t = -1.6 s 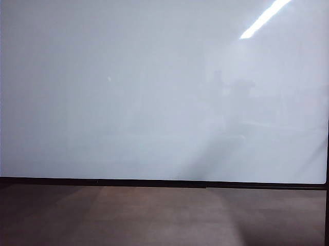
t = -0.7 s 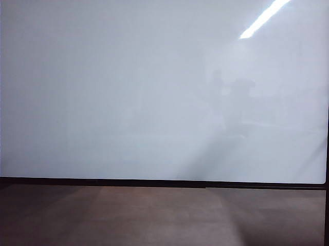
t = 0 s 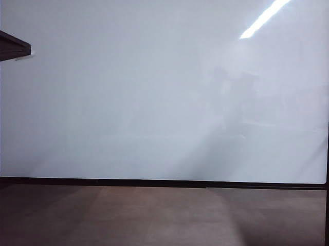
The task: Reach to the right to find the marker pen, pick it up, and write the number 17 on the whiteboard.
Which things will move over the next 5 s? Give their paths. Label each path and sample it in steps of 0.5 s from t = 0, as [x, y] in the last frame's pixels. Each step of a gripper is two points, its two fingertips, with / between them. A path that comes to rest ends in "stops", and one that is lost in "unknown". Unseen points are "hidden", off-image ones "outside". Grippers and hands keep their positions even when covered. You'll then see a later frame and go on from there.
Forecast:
left gripper: [31, 48]/[30, 53] [31, 48]/[30, 53] [30, 48]/[30, 53] [33, 46]/[32, 51] [35, 44]/[35, 49] [35, 44]/[35, 49] [35, 44]/[35, 49] [35, 44]/[35, 49] [35, 44]/[35, 49] [33, 43]/[33, 48] [27, 41]/[27, 47]

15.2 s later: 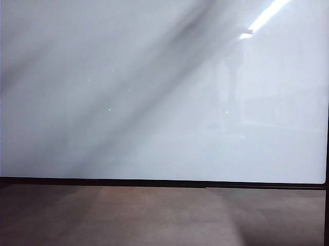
left gripper: outside outside [63, 99]/[62, 104] [31, 80]/[30, 85] [5, 64]/[4, 69] outside outside outside outside outside outside

